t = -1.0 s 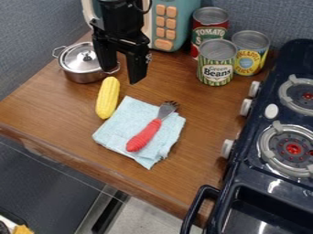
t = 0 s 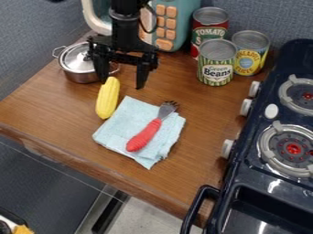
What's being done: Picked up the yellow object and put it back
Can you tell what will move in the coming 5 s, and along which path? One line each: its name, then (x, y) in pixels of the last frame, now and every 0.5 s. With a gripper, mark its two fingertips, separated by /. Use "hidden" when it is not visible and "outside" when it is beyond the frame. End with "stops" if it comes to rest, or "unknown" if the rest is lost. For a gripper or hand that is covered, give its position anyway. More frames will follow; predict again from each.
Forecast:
yellow toy corn cob: (108, 98) (108, 98) (107, 98) (108, 94) (95, 71) (95, 71) (105, 80) (113, 92) stops
black robot gripper: (104, 82)/(139, 88) (96, 87)/(130, 89) (94, 95)/(120, 96) (99, 90)/(122, 93) (88, 65)/(111, 71) (87, 65)/(112, 71) (92, 80)/(117, 78) (98, 99)/(117, 84) (104, 100)/(114, 83) (106, 102)/(116, 84) (107, 100)/(115, 82)

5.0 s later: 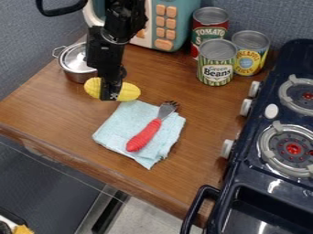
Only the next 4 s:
yellow toy corn cob: (112, 90) (104, 100) (99, 105) (97, 104) stops
black robot gripper: (107, 100)/(115, 82) (100, 109)/(100, 92) (96, 114)/(89, 98) (93, 108)/(91, 90) (78, 91)/(91, 73) (63, 74)/(90, 55) (60, 63)/(94, 49) (75, 63)/(105, 60) (90, 63)/(115, 71)

